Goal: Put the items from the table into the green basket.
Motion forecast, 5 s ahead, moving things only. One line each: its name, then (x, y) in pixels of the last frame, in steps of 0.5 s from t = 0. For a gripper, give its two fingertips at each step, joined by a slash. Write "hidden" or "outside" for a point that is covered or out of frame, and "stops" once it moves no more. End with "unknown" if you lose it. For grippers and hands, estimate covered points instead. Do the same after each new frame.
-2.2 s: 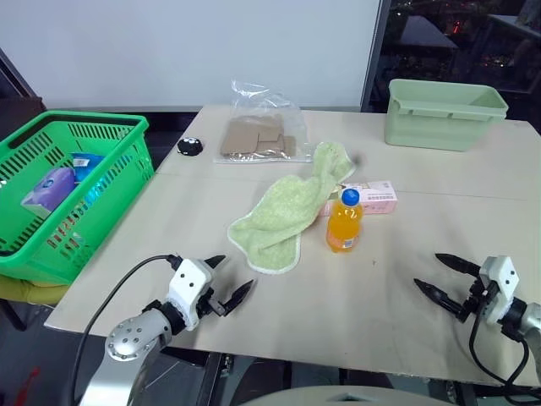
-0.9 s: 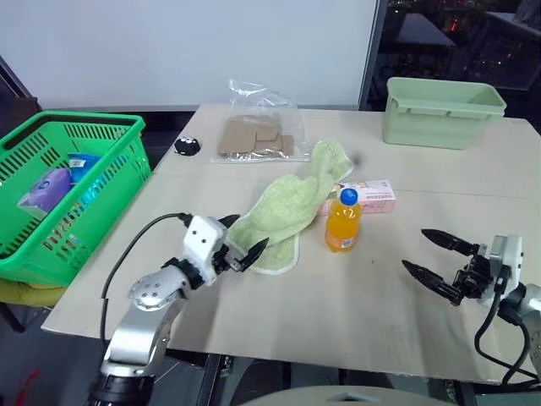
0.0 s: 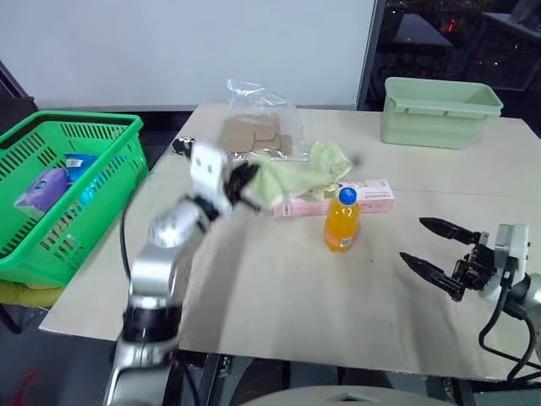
light green towel: (292, 174) (309, 92) (282, 74) (245, 84) (229, 109) (242, 149) (239, 159) (238, 162) (240, 162) (225, 165) (222, 166)
orange juice bottle: (342, 222) (341, 222) (328, 221) (333, 221) (339, 221) (338, 220) (333, 220) (332, 220) (335, 221) (335, 220) (295, 212)
long pink box: (332, 198) (331, 198) (316, 197) (322, 198) (329, 198) (328, 197) (322, 197) (322, 199) (323, 200) (311, 200) (309, 201)
left gripper: (249, 162)/(260, 166) (310, 7)/(322, 9) (247, 0)/(260, 0) (207, 2)/(218, 4) (187, 23)/(208, 25) (172, 69)/(219, 69) (210, 113)/(251, 126) (275, 177)/(300, 205) (309, 210)/(330, 238) (336, 204)/(358, 227) (294, 197)/(316, 217)
right gripper: (418, 218)/(399, 252) (440, 178)/(414, 208) (443, 175)/(415, 204) (435, 177)/(408, 206) (427, 179)/(403, 208) (426, 179)/(402, 208) (423, 192)/(400, 222) (425, 214)/(404, 246) (431, 227)/(410, 259) (434, 229)/(411, 261) (421, 218)/(399, 252)

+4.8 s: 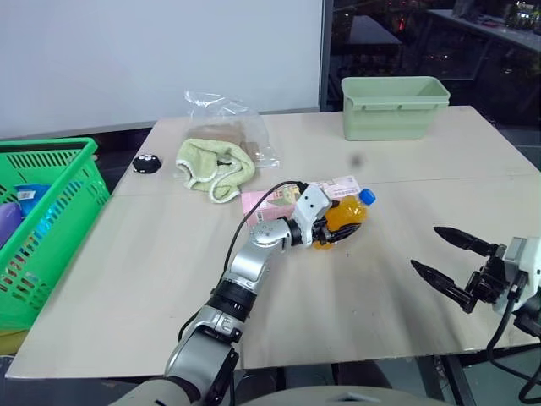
light green towel: (215, 167) (233, 163) (251, 159) (265, 156) (261, 156) (241, 159) (201, 164) (181, 169) (186, 168) (210, 163) (248, 156)
orange juice bottle: (342, 219) (225, 202) (107, 185) (19, 172) (57, 233) (48, 259) (8, 296) (3, 321) (8, 316) (26, 290) (66, 247)
long pink box: (303, 200) (318, 201) (333, 201) (345, 201) (341, 201) (325, 201) (296, 200) (282, 201) (286, 200) (232, 161) (100, 138)
left gripper: (342, 202)/(362, 224) (221, 190)/(246, 206) (100, 179)/(131, 189) (5, 167)/(42, 174) (76, 128)/(120, 138) (223, 108)/(254, 134) (303, 169)/(314, 200) (286, 184)/(296, 212) (287, 186)/(294, 200) (233, 149)/(241, 159) (98, 125)/(110, 132)
right gripper: (434, 227)/(410, 260) (403, 205)/(382, 241) (371, 183)/(354, 222) (347, 165)/(331, 206) (362, 166)/(345, 203) (400, 178)/(377, 210) (434, 201)/(406, 231) (435, 210)/(407, 239) (426, 217)/(400, 245) (398, 195)/(378, 226) (361, 158)/(350, 196)

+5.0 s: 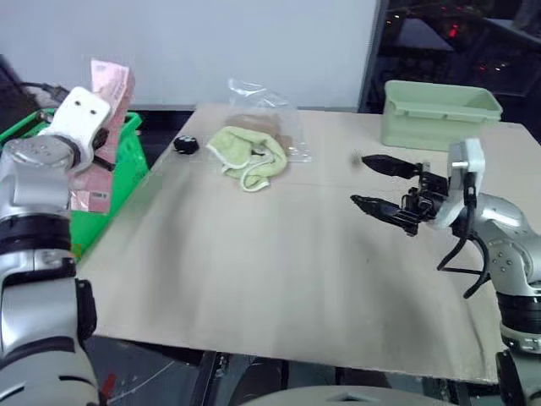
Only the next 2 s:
light green towel: (248, 156) (250, 154) (250, 154) (255, 153) (259, 153)
orange juice bottle: (66, 247) (61, 237) (69, 243) (72, 239) (74, 237)
long pink box: (100, 138) (72, 129) (10, 89) (40, 147) (57, 182)
left gripper: (98, 125)/(110, 132) (68, 120)/(80, 126) (7, 91)/(20, 98) (10, 106)/(48, 113) (56, 106)/(111, 112)
right gripper: (361, 158)/(350, 196) (349, 163)/(341, 202) (349, 165)/(340, 205) (350, 169)/(341, 209) (358, 178)/(347, 217)

